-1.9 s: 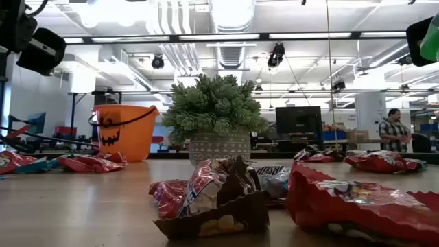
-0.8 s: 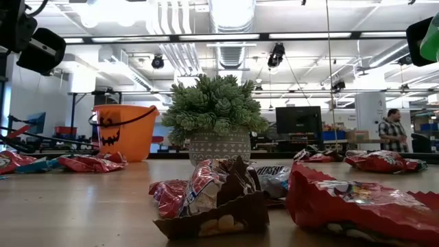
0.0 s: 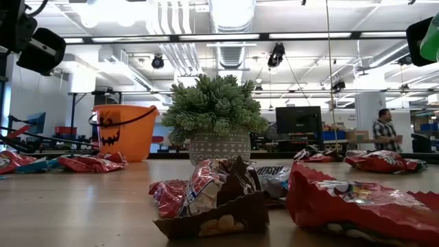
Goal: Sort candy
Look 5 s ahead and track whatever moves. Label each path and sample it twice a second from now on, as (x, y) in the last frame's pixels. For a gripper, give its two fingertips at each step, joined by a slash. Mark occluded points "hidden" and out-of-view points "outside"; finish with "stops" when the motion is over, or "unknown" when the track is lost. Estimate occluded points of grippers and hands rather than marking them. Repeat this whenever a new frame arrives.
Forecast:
robot's left gripper: outside outside outside outside (38, 6)/outside (39, 6)/outside (41, 7)/outside (40, 2)/outside (60, 16)/outside (68, 15)/outside (77, 26)/(62, 9)

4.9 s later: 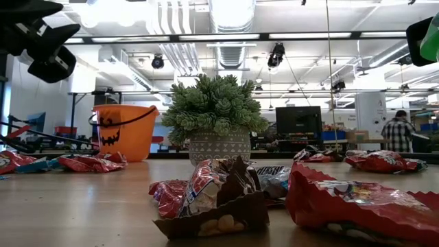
robot's left gripper: (77, 26)/(62, 9) (82, 21)/(71, 7) (86, 18)/(80, 8) (85, 7)/outside (90, 9)/outside (91, 9)/outside (91, 9)/outside (91, 9)/outside (91, 9)/outside (91, 10)/outside (95, 16)/(89, 4)
robot's right gripper: outside outside outside outside outside/(417, 31) (434, 18)/(411, 23) (368, 39)/(362, 50) (367, 40)/(362, 50) (367, 41)/(362, 50) (367, 32)/(361, 41) (359, 25)/(355, 37)

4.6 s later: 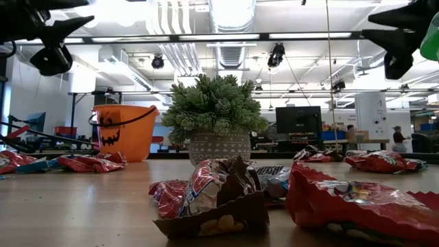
robot's left gripper: (93, 14)/(89, 4) (95, 13)/outside outside outside outside outside outside outside outside outside outside
robot's right gripper: (365, 28)/(360, 38) (359, 16)/(355, 31) outside/(354, 12) outside outside/(349, 8) outside outside outside outside/(249, 12) outside/(254, 11) (248, 32)/(265, 61)

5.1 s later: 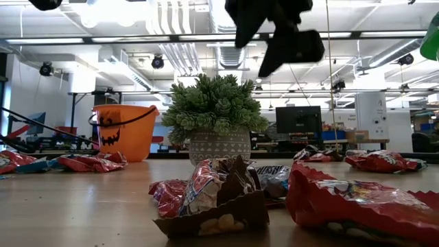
silver and blue Hershey's candy: (273, 181) (273, 181) (273, 181) (273, 181) (274, 181) (274, 180) (274, 180) (275, 180) (285, 174) (281, 134) (294, 71)
brown almond candy packet: (217, 200) (217, 200) (217, 200) (217, 200) (233, 199) (239, 199) stops
robot's right gripper: (246, 47)/(266, 74) (254, 80)/(285, 103) (245, 78)/(281, 105) (245, 135)/(283, 155) (242, 147)/(277, 162) (238, 145)/(275, 161) (236, 164)/(273, 179) (235, 173)/(271, 186) (256, 180)/(257, 180) (259, 142)/(260, 142) (267, 54)/(268, 54)

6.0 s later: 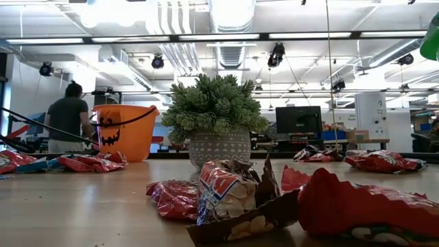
robot's left gripper: outside outside outside outside outside outside outside (89, 12)/outside (86, 47)/(99, 37) (81, 71)/(97, 67) (110, 82)/(124, 75)
robot's right gripper: outside outside outside outside outside (370, 27)/(393, 29) (320, 20)/(335, 25) (311, 22)/(322, 26) (312, 29)/(321, 30) (310, 35)/(319, 35) (310, 35)/(319, 35)

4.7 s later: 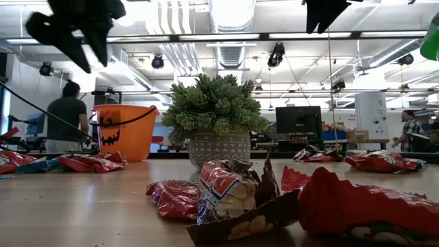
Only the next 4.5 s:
small red candy packet: (109, 160) (109, 160) (109, 160) (109, 160) (109, 160) (109, 160) (109, 160) (108, 160) (110, 158) (115, 148)
robot's left gripper: (93, 73)/(108, 68) (110, 89)/(124, 83) (111, 116)/(126, 113) (104, 130)/(117, 129) (99, 130)/(115, 129) (98, 143)/(116, 141) (97, 153)/(116, 151) (97, 161)/(113, 159) (103, 165)/(103, 165) (120, 151)/(120, 151)

